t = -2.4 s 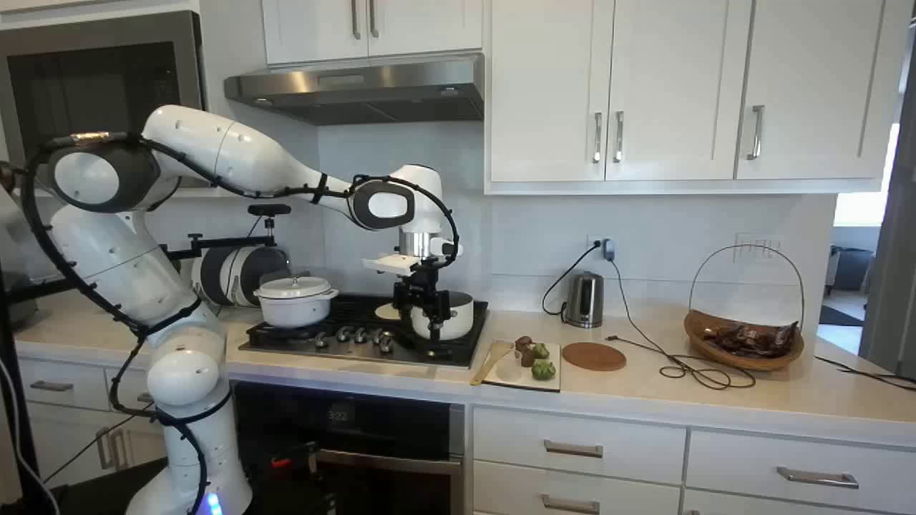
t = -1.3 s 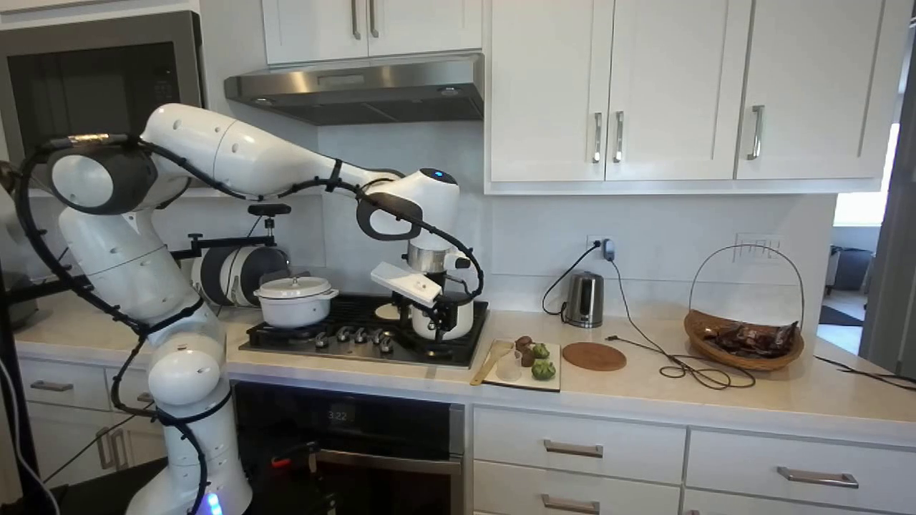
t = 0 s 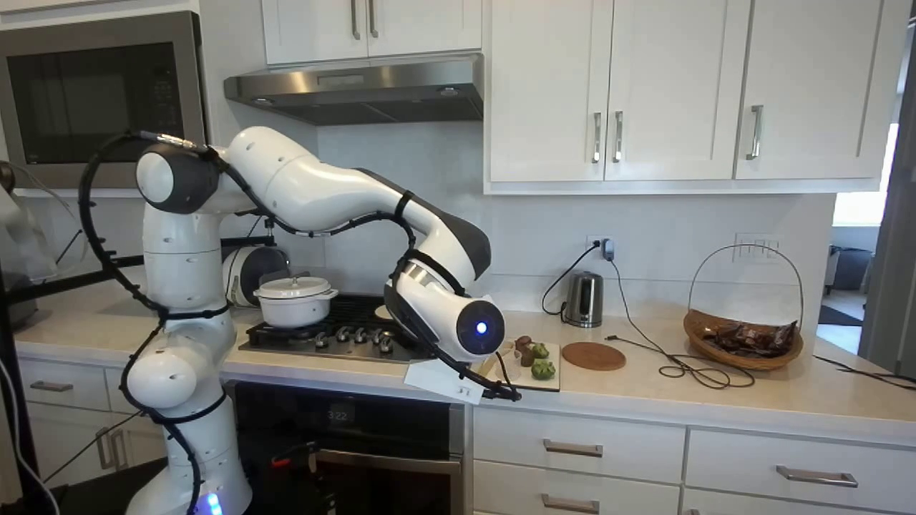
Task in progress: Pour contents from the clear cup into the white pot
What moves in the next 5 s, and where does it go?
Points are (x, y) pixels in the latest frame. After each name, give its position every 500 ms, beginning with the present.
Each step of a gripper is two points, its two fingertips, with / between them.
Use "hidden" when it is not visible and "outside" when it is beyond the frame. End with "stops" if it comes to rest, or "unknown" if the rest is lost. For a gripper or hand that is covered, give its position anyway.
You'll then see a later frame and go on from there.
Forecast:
gripper: (456, 344)/(419, 334) (467, 350)/(430, 339) (492, 361)/(452, 360) (500, 366)/(462, 369) (501, 366)/(462, 369) (529, 350)/(491, 356) (548, 358)/(511, 366) (546, 387)/(510, 392) (542, 388)/(507, 393) (535, 389)/(501, 394) (532, 372)/(499, 379)

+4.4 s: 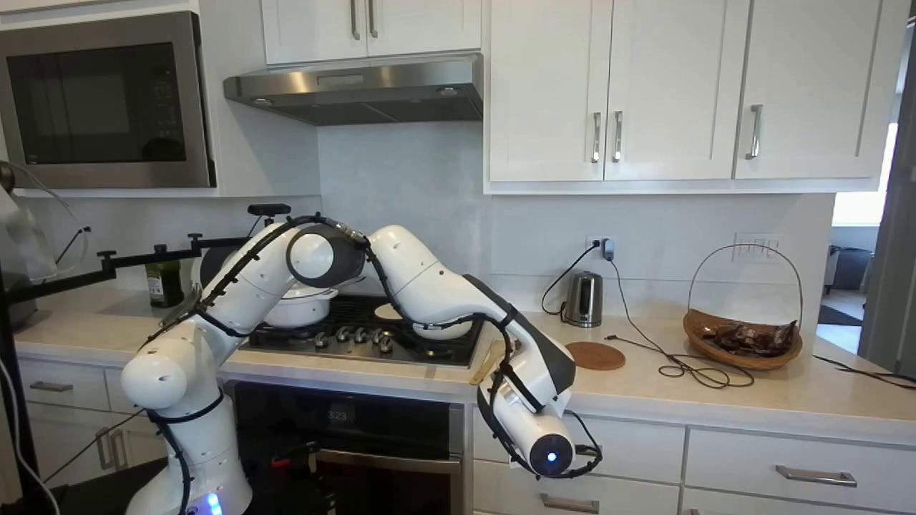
gripper: (536, 390)/(502, 395) (533, 376)/(499, 383) (526, 364)/(494, 372) (516, 363)/(484, 370) (513, 353)/(482, 361) (511, 347)/(482, 356) (518, 346)/(488, 356) (524, 357)/(496, 367) (525, 361)/(503, 369) stops

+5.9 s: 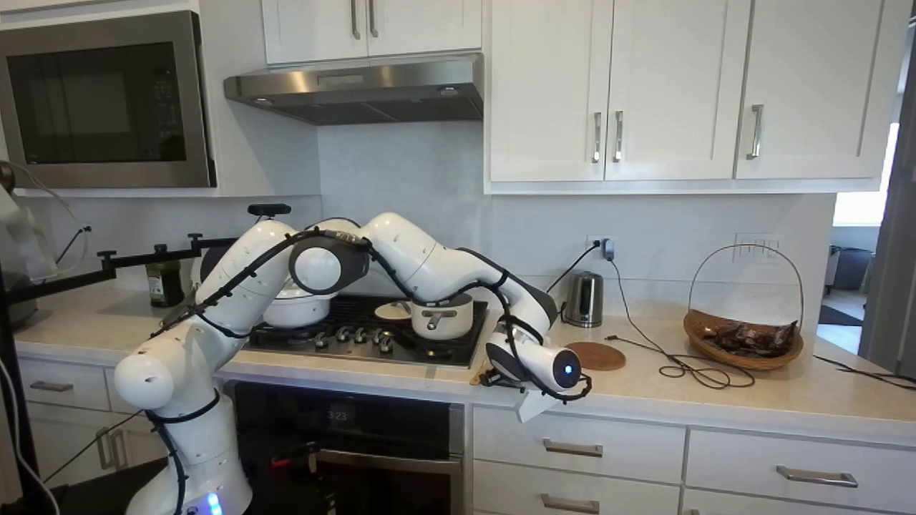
gripper: (504, 367)/(487, 376) (502, 370)/(483, 377) (505, 352)/(487, 361) (507, 334)/(489, 343) (506, 310)/(488, 320) (500, 293)/(485, 305) (493, 290)/(479, 302) (485, 285)/(471, 296) (478, 281)/(466, 293) (471, 288)/(461, 302) (462, 303)/(452, 318)

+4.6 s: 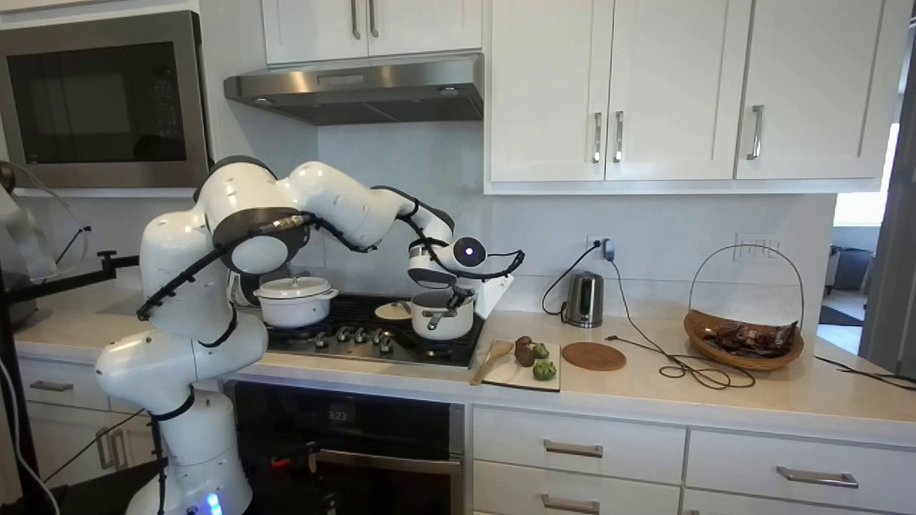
gripper: (469, 291)/(459, 306) (463, 303)/(453, 318) (470, 292)/(462, 307) (471, 283)/(464, 300) (469, 281)/(463, 298) (469, 283)/(463, 300) (470, 285)/(462, 301) (470, 285)/(462, 301) (469, 286)/(462, 302) (466, 269)/(460, 285) (468, 256)/(464, 272)

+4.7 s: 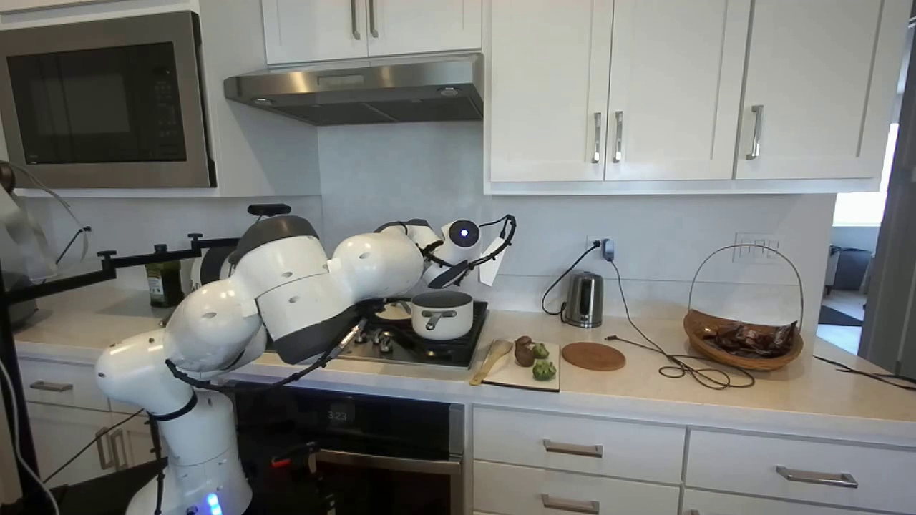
gripper: (467, 261)/(461, 277) (468, 257)/(465, 273) (468, 256)/(469, 271) (468, 253)/(473, 267) (468, 252)/(475, 265) (467, 253)/(475, 265) (466, 254)/(475, 265) (462, 253)/(472, 262) (463, 249)/(474, 256) (463, 248)/(475, 255) (458, 255)/(465, 266)

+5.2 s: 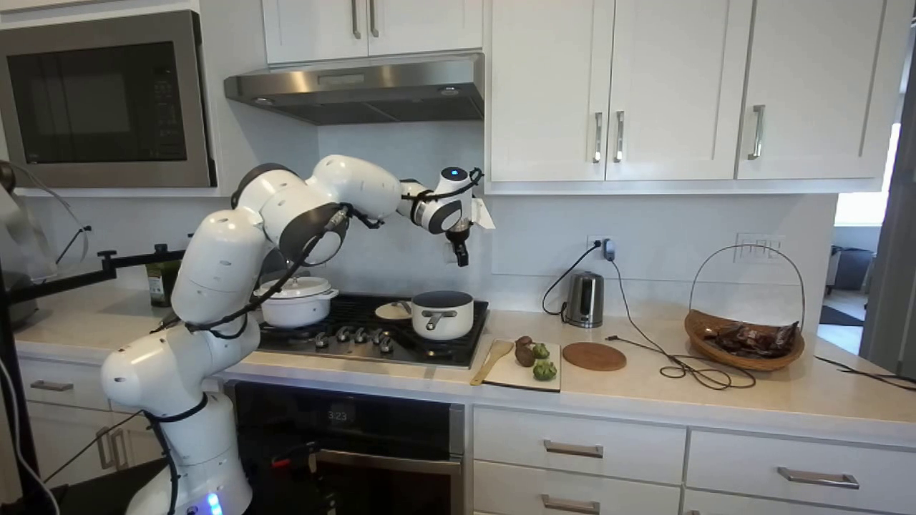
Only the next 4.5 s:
clear plastic cup: (454, 256) (452, 252) (449, 246) (449, 240) (454, 240) (455, 240) (458, 242) (473, 250) (493, 259) (505, 266)
gripper: (456, 254)/(461, 266) (456, 249)/(455, 262) (447, 241)/(443, 254) (445, 230)/(437, 242) (455, 235)/(443, 244) (455, 236)/(443, 243) (457, 238)/(445, 245) (477, 246)/(463, 252) (501, 252)/(485, 257) (517, 267)/(499, 271)

